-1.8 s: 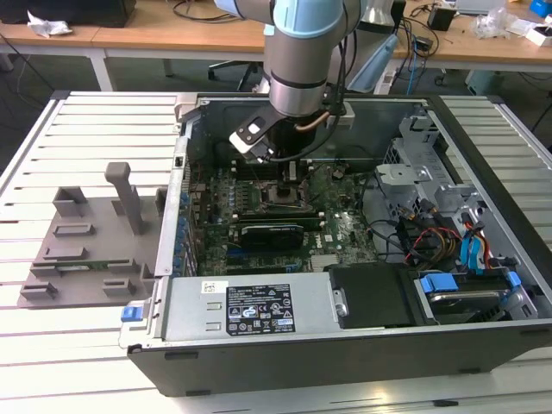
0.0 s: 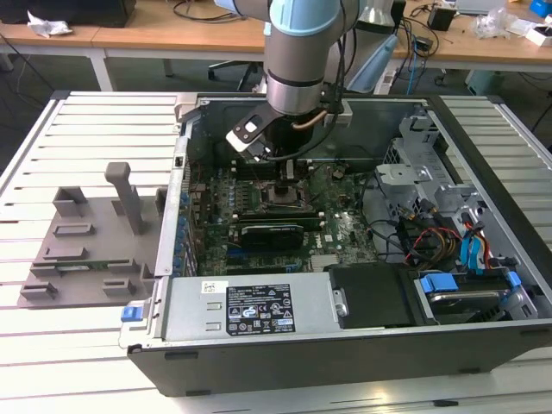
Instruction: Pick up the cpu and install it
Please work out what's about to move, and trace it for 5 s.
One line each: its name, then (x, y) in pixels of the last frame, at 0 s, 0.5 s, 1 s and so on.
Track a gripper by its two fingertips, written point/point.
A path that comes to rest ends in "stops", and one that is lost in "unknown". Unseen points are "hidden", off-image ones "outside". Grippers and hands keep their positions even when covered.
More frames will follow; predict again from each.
gripper: (279, 193)/(279, 193) (278, 194)/(278, 193) (281, 194)/(281, 194) (285, 194)/(285, 194) (286, 191)/(286, 190) (286, 187)/(286, 187) (287, 186)/(287, 185) (287, 183)/(287, 183) (287, 179)/(287, 179) (288, 176)/(288, 176) (288, 173)/(288, 173)

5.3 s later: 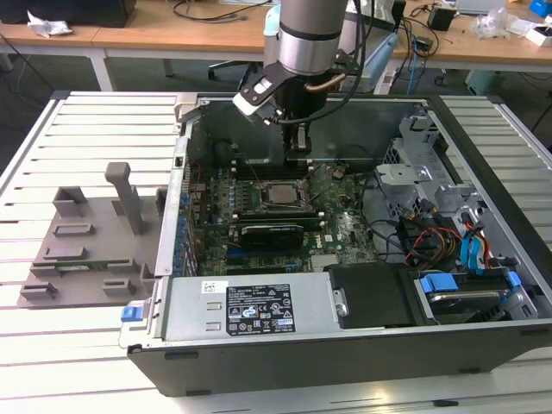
gripper: (289, 170)/(288, 170) (289, 163)/(289, 163) (290, 160)/(290, 160) (290, 160)/(290, 160) (290, 160)/(290, 160) (296, 160)/(296, 160) (306, 160)/(306, 160) (314, 160)/(314, 160) (321, 160)/(321, 160) (328, 161)/(328, 161) (334, 162)/(334, 162)

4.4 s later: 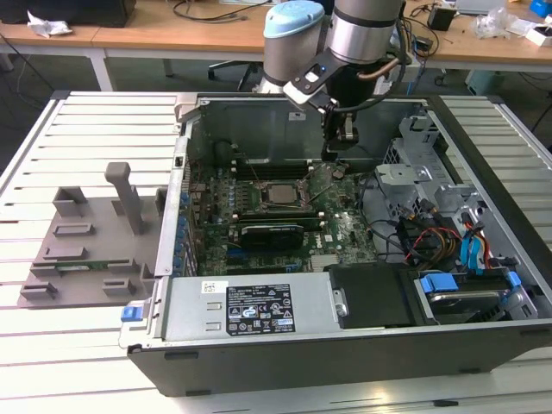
gripper: (328, 161)/(328, 161) (333, 162)/(332, 162) (341, 162)/(341, 162) (349, 162)/(349, 162) (354, 162)/(354, 162) (354, 162)/(354, 162) (353, 165)/(353, 165) (350, 168)/(350, 168) (335, 176)/(335, 175) (331, 176)/(331, 175) (328, 176)/(328, 175)

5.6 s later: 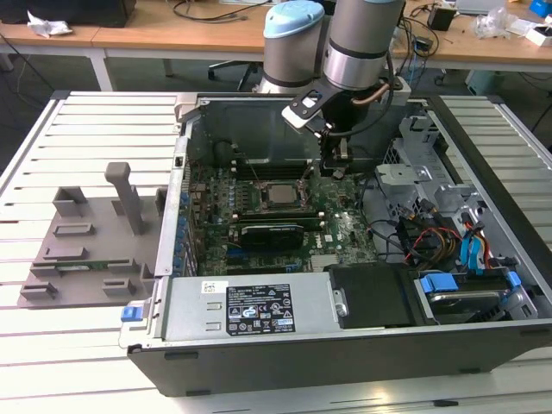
metal CPU socket load plate: (310, 179) (306, 178) (303, 178) (293, 185) (284, 192) stops
gripper: (324, 176)/(324, 176) (320, 176)/(320, 176) (314, 176)/(314, 176) (311, 176)/(311, 176) (308, 176)/(308, 176) (304, 176)/(304, 176) (301, 177)/(301, 177) (298, 178)/(297, 177) (295, 178)/(295, 178) (290, 181)/(290, 180) (284, 183)/(284, 183)

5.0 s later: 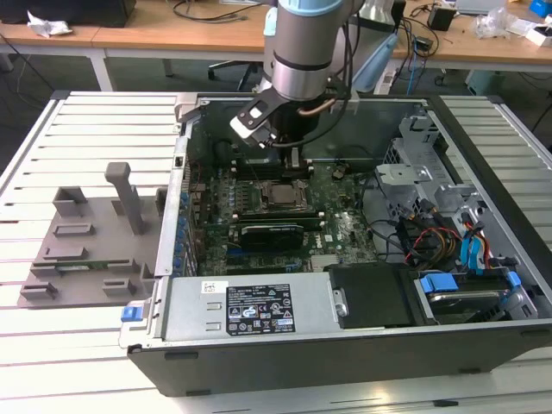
gripper: (284, 183)/(284, 183) (278, 186)/(278, 186) (274, 190)/(274, 190) (271, 192)/(271, 192) (268, 194)/(268, 194) (269, 194)/(269, 194) (272, 194)/(272, 194) (276, 191)/(276, 191) (276, 188)/(276, 188) (277, 183)/(277, 182) (277, 178)/(277, 178)

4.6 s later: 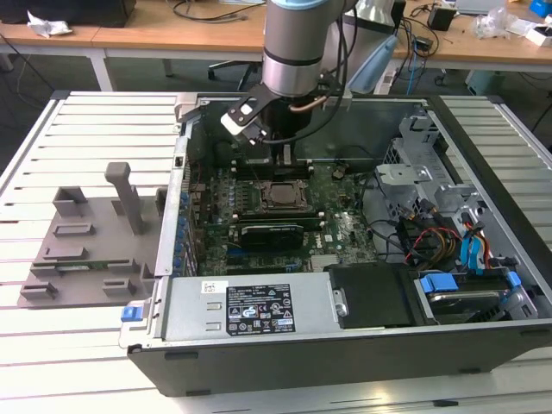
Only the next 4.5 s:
gripper: (277, 182)/(277, 181) (278, 178)/(277, 177) (278, 173)/(278, 173) (278, 168)/(278, 168) (279, 163)/(279, 163) stops

